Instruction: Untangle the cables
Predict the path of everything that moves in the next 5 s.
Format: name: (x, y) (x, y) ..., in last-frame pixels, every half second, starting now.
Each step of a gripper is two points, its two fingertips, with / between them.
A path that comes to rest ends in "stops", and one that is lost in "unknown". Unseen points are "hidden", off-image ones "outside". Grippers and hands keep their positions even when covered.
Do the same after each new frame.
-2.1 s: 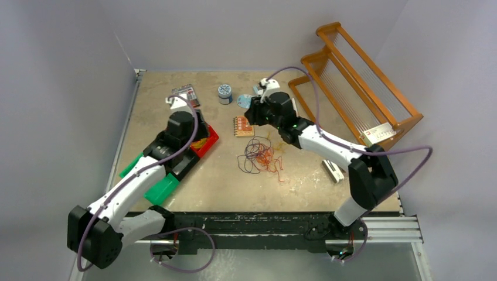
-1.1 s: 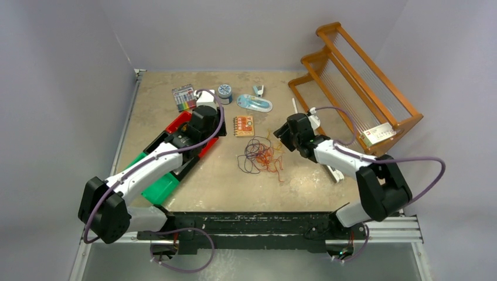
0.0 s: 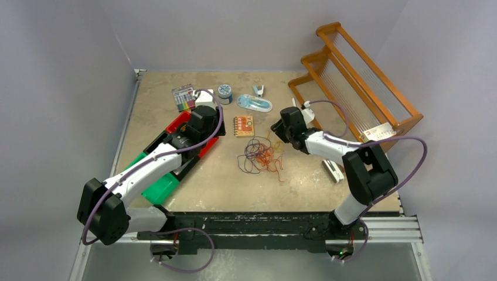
yellow cable: (273, 147) (273, 145) (271, 135) (264, 121) (258, 118) (253, 118) (248, 117) (244, 115) (242, 108) (248, 92) (258, 67)
orange cable: (267, 159) (268, 158) (269, 155) (270, 149) (268, 146) (268, 145) (267, 145) (262, 145) (261, 146) stops
robot's left gripper: (210, 123)/(223, 123) (210, 123)/(223, 123) (206, 114)/(219, 114) (220, 112)/(233, 116) (225, 105)/(238, 112) (234, 99)/(246, 107) (242, 91)/(251, 97) (248, 91)/(253, 95) (256, 106)/(259, 108) (261, 120)/(263, 121) (264, 135)/(266, 136)
robot's right gripper: (273, 127)/(278, 132) (275, 130)/(275, 131) (277, 103)/(277, 103) (263, 84)/(263, 84) (251, 99)/(251, 99) (247, 99)/(247, 99) (242, 100)/(242, 100) (239, 102)/(239, 102) (241, 86)/(241, 86) (252, 63)/(252, 63) (266, 34)/(266, 34)

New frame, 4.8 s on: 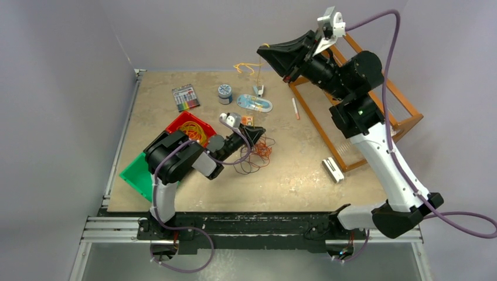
yellow cable: (252, 78) (266, 51) (295, 46) (333, 57) (339, 81) (292, 49) (273, 41) (271, 51) (265, 58) (261, 63) (259, 68)
robot's left gripper: (264, 128)/(266, 129) (264, 137)/(265, 138) (263, 140)/(265, 141) (263, 142)/(265, 143) (261, 140)/(264, 142) (251, 117)/(260, 123) (232, 122)/(243, 129) (233, 110)/(247, 121) (239, 110)/(252, 122) (248, 109)/(260, 122) (261, 110)/(262, 111)
robot's right gripper: (259, 47)/(259, 47) (274, 17)/(274, 17) outside outside outside outside outside (281, 20)/(281, 20) (273, 28)/(273, 28) (270, 32)/(270, 32) (268, 37)/(268, 37)

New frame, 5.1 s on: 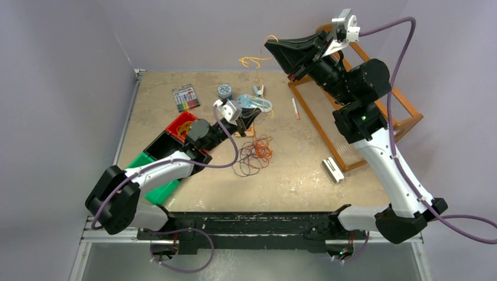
yellow cable: (259, 70) (249, 85) (235, 90) (214, 99) (195, 110) (193, 123) (194, 129) stops
robot's left gripper: (260, 109)/(261, 110) (241, 76)/(242, 77) (215, 72)/(216, 73) (179, 83)/(180, 83) (158, 95)/(159, 95) (162, 102)/(163, 102) (176, 112)/(177, 112) (187, 110)/(188, 109) (176, 124)/(178, 123) (168, 126)/(176, 120) (157, 122)/(168, 114)
robot's right gripper: (267, 40)/(267, 40) (265, 76)/(265, 76) (254, 87)/(254, 87) (217, 101)/(217, 101) (202, 105)/(202, 105) (202, 114)/(202, 114) (205, 115)/(205, 115) (212, 122)/(212, 122) (207, 117)/(207, 117) (204, 116)/(204, 116) (198, 113)/(198, 113)

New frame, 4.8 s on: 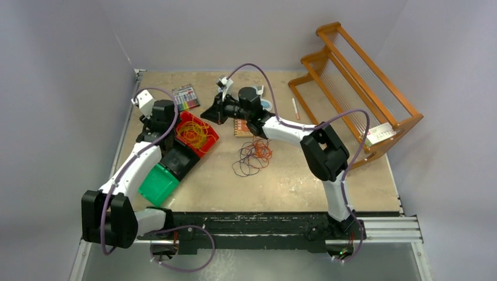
robot's left gripper: (161, 124)/(171, 116) (146, 120)/(158, 110) (142, 123)/(154, 114) (142, 124)/(154, 115) (143, 124)/(154, 115) (143, 124)/(155, 116) (144, 124)/(155, 116) (147, 124)/(159, 116) (172, 123)/(184, 120) (189, 129)/(201, 131) (195, 132)/(204, 136)
robot's right gripper: (201, 115)/(201, 115) (188, 109)/(188, 109) (187, 121)/(187, 121) (186, 124)/(186, 124) (185, 132)/(185, 132) (187, 135)/(188, 135) (180, 123)/(185, 119) (200, 132)/(206, 127) (212, 142)/(219, 139) (233, 129)/(240, 128) (234, 133)/(241, 131)

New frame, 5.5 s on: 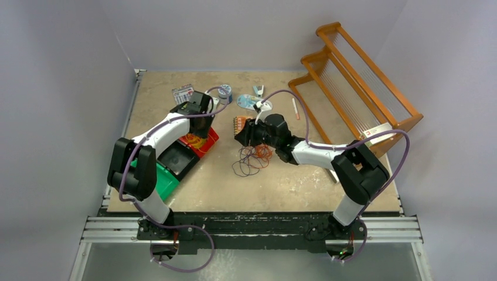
robot's left gripper: (201, 135)/(205, 136) (199, 133)/(204, 135) (199, 134)/(200, 135) (187, 129)/(188, 129) (174, 129)/(175, 129) (178, 130)/(178, 130) (183, 132)/(184, 132) (178, 125)/(184, 125) (178, 123)/(186, 123) (184, 127)/(192, 128) (187, 128)/(195, 129)

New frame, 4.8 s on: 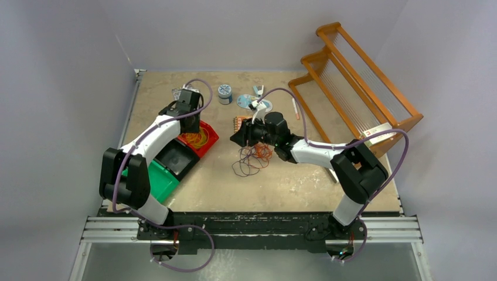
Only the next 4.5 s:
robot's left gripper: (186, 129)/(194, 130) (188, 127)/(196, 128) (188, 130)/(190, 130) (182, 128)/(183, 128) (178, 129)/(179, 129) (179, 130)/(180, 130) (179, 130)/(180, 131) (179, 131)/(180, 131) (178, 131)/(179, 132) (182, 133)/(183, 133)
robot's right gripper: (231, 138)/(237, 135) (231, 138)/(237, 135) (230, 139)/(236, 136) (230, 139)/(236, 136) (222, 135)/(226, 133) (208, 134)/(211, 133) (200, 126)/(203, 126) (197, 130)/(198, 130) (193, 137)/(194, 137) (197, 139)/(198, 139)

